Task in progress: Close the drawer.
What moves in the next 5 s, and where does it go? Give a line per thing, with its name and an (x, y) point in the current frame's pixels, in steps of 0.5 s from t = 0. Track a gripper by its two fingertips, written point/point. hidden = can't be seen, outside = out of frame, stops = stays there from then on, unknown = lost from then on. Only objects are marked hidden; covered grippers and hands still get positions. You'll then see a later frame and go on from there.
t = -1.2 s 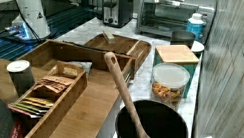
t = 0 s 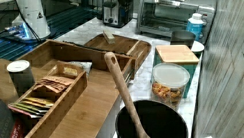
wooden drawer with black handle: (78, 67) (78, 67) (78, 67) (78, 67) (74, 71) (64, 81) (57, 88) (53, 92) stops
robot gripper: outside outside outside (100, 51)/(103, 51) (93, 55)/(96, 56) (89, 66)/(92, 67) (82, 74)/(86, 75) (73, 75)/(77, 77) stops

